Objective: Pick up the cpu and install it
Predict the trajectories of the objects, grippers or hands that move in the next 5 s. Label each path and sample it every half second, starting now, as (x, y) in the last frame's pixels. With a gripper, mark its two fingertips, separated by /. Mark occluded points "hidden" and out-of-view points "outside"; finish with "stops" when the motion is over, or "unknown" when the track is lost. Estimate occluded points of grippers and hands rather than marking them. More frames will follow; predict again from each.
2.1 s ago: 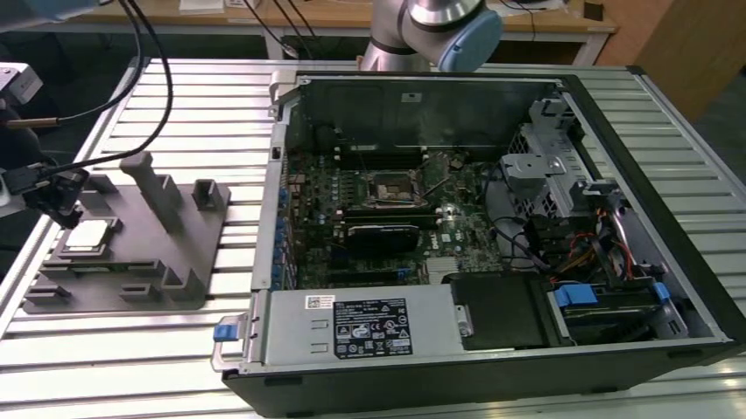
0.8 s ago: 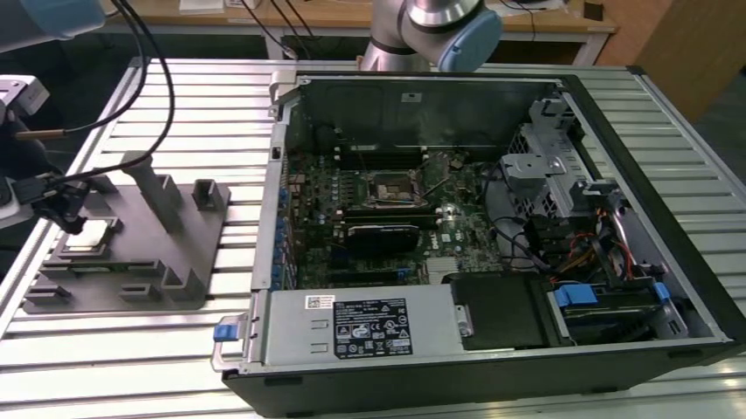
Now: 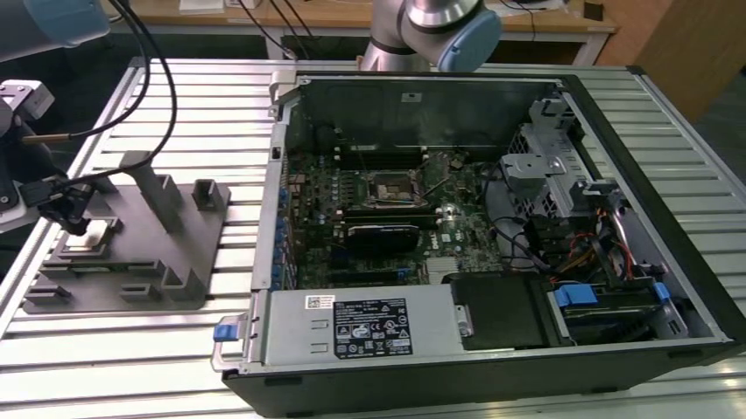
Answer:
gripper: (82, 228)/(82, 228) (84, 230)/(84, 230) (85, 230)/(84, 230) (86, 231)/(83, 230) (93, 231)/(76, 230) (99, 230)/(69, 229) (103, 230)/(63, 229) (106, 231)/(66, 231) stops

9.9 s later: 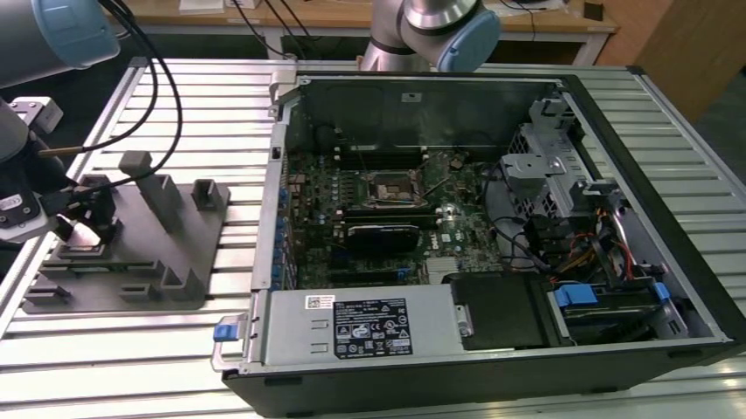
silver square CPU: (86, 235) (86, 235) (85, 234) (83, 232) (79, 228) (75, 224) (70, 219) (62, 212) (54, 204) (44, 194) (33, 184)
gripper: (108, 235)/(75, 236) (108, 235)/(75, 236) (107, 234)/(75, 235) (105, 232)/(72, 232) (102, 229)/(69, 230) (99, 225)/(65, 225) (94, 219)/(60, 220) (88, 212)/(53, 212) (81, 204)/(45, 204) (74, 195)/(36, 196) (65, 185)/(27, 186)

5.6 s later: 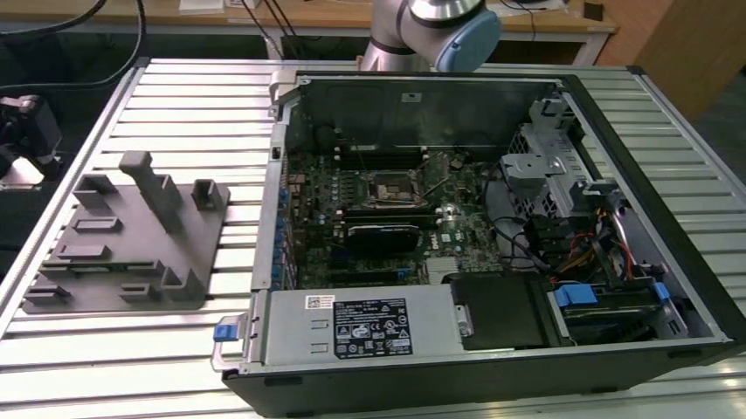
silver square CPU: (21, 171) (10, 158) (1, 144) hidden hidden hidden hidden hidden (0, 112) (2, 109) (12, 111)
gripper: (54, 172)/(14, 172) (43, 159)/(2, 160) (33, 147)/outside (23, 134)/outside (10, 119)/outside (5, 113)/outside (6, 113)/outside (12, 113)/outside (23, 113)/outside (35, 113)/outside (48, 113)/(2, 113)

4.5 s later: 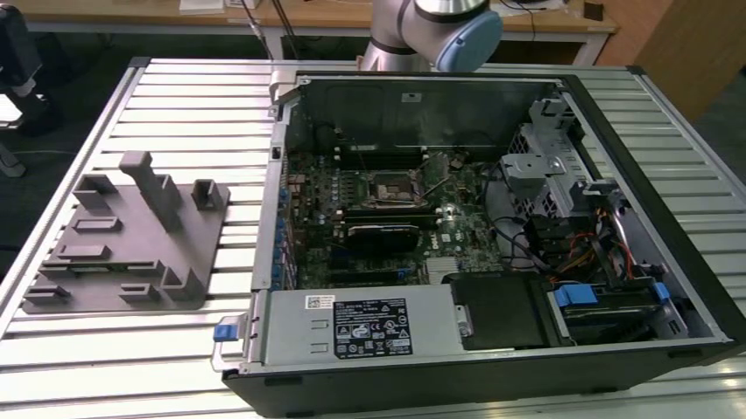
silver square CPU: (2, 109) (12, 111) (26, 111) (41, 111) (56, 111) (73, 111) (90, 110) (106, 110) (123, 109) (139, 109) (156, 108)
gripper: (35, 113)/outside (48, 113)/(2, 113) (63, 113)/(17, 113) (77, 113)/(31, 113) (92, 113)/(46, 113) (107, 113)/(61, 113) (122, 112)/(77, 113) (137, 112)/(92, 113) (152, 112)/(107, 113) (168, 112)/(123, 113) (183, 112)/(139, 112)

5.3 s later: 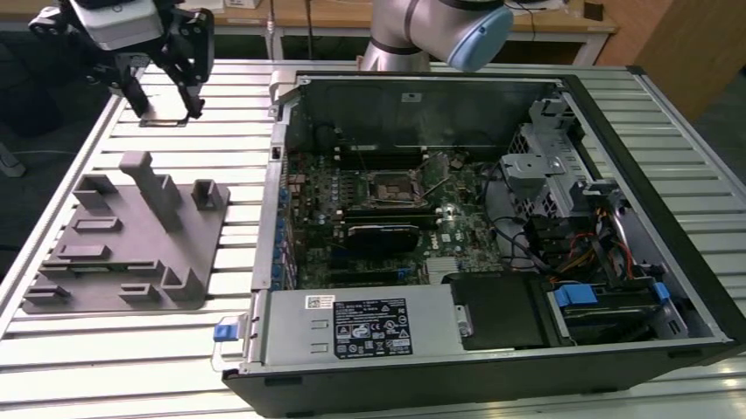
silver square CPU: (166, 108) (184, 108) (203, 108) (223, 108) (243, 108) (264, 107) (284, 107) (303, 106) (321, 105) (338, 104) (356, 103)
gripper: (193, 112)/(149, 112) (211, 112)/(167, 112) (229, 112)/(186, 112) (249, 111)/(205, 112) (268, 111)/(225, 111) (289, 111)/(246, 111) (308, 110)/(266, 111) (327, 110)/(284, 110) (345, 109)/(304, 109) (362, 108)/(321, 109) (378, 107)/(337, 108)

